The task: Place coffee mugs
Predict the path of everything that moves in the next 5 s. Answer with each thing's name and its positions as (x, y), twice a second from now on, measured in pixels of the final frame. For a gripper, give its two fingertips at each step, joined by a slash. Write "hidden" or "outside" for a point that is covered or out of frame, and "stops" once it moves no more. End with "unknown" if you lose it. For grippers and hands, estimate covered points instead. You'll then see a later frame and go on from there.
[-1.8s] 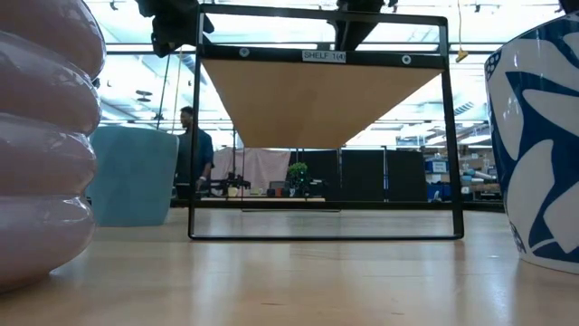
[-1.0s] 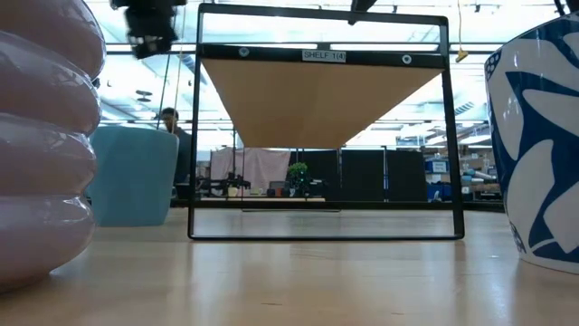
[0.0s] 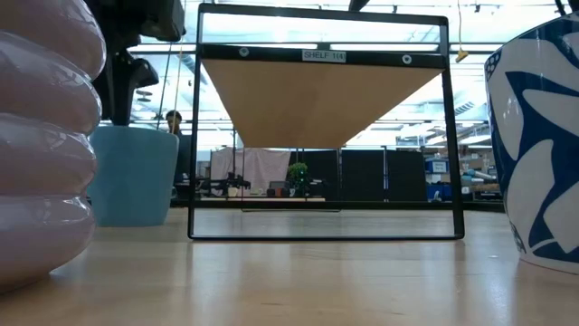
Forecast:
light blue mug: (129, 176) (128, 174) (123, 164) (192, 86) (235, 47) hidden hidden hidden hidden hidden hidden
robot's left gripper: (122, 129)/(108, 120) (125, 160)/(115, 156) (120, 145)/(118, 145) (190, 68)/(189, 67) (240, 31)/(239, 29) (258, 63)/(258, 62) (262, 73)/(261, 72) (269, 69)/(269, 66) (268, 70)/(271, 66) (272, 67)/(275, 63) (277, 55)/(281, 50)
robot's right gripper: (354, 12)/(350, 18) (353, 7)/(349, 14) (352, 7)/(348, 13) (352, 6)/(348, 13) (353, 7)/(349, 13) outside outside outside outside outside outside

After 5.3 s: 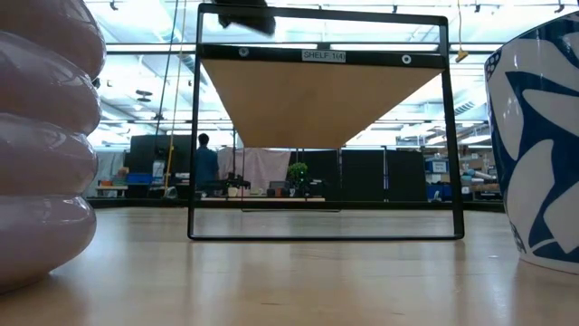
green mug: hidden hidden hidden hidden hidden hidden hidden hidden (447, 62) (395, 36) (364, 35)
robot's left gripper: (273, 31)/(275, 23) (223, 14)/outside (215, 1)/outside outside outside outside outside outside outside outside outside
robot's right gripper: outside outside outside outside outside outside outside outside (493, 58)/(490, 60) (399, 21)/(397, 23) (367, 31)/(365, 32)

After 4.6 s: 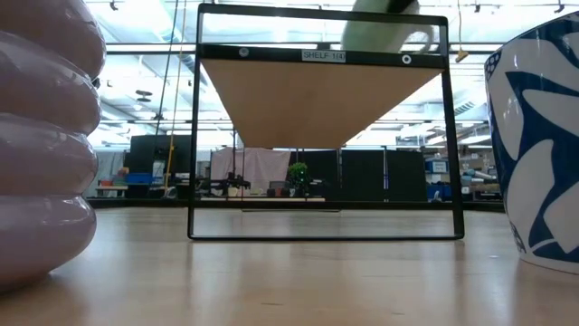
green mug: (382, 29) (359, 36) (350, 47) (351, 51) (350, 51) (347, 53) (343, 56) (338, 59) stops
robot's right gripper: (388, 20)/(387, 21) (366, 36)/(364, 37) (363, 47)/(361, 49) (364, 48)/(362, 49) (363, 49)/(361, 51) (362, 48)/(357, 51) (361, 48)/(352, 53) (359, 52)/(349, 57) (359, 54)/(349, 59) (361, 52)/(352, 56) (365, 49)/(351, 55)

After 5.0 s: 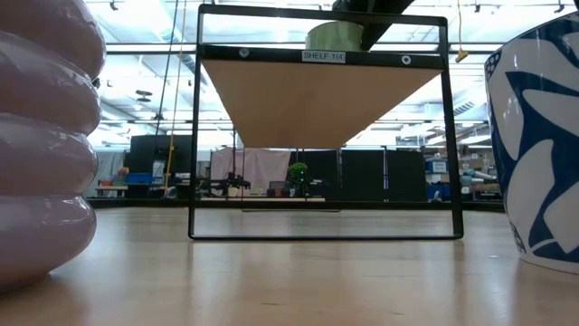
smooth purple mug: hidden hidden hidden hidden hidden hidden hidden (93, 92) (215, 25) (238, 41) (248, 49)
robot's left gripper: outside outside outside (60, 5)/outside outside outside outside (84, 79)/(83, 77) (214, 8)/(213, 5) (249, 32)/(248, 30) (253, 45)/(252, 42)
robot's right gripper: (365, 49)/(351, 55) (367, 38)/(352, 44) outside/(367, 2) outside outside outside outside outside outside outside outside

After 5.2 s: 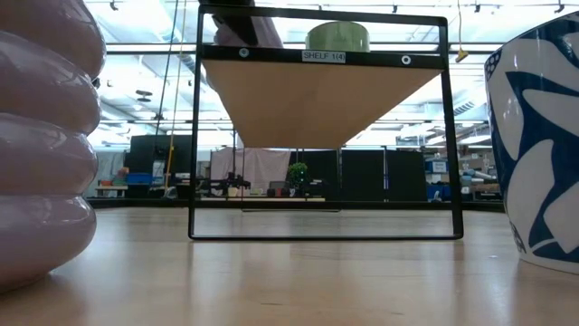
smooth purple mug: (249, 51) (266, 55) (271, 56) stops
robot's left gripper: (254, 46)/(253, 43) (267, 42)/(265, 33) (275, 40)/(276, 31) (280, 36)/(283, 25) (271, 9)/outside outside outside outside outside outside outside

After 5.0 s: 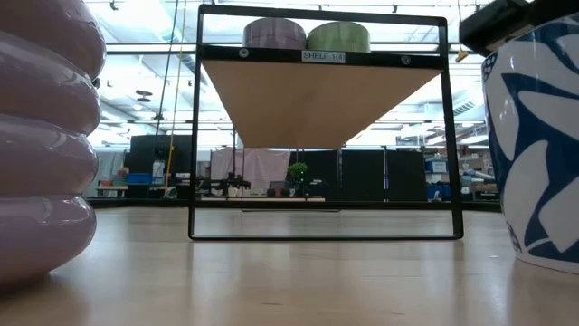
blue and white floral mug: (562, 146) (552, 102) (541, 58) (458, 25) (389, 11) (368, 18) (361, 22) (364, 25) (368, 28) stops
robot's right gripper: outside outside outside outside outside outside outside outside outside outside/(380, 7) outside

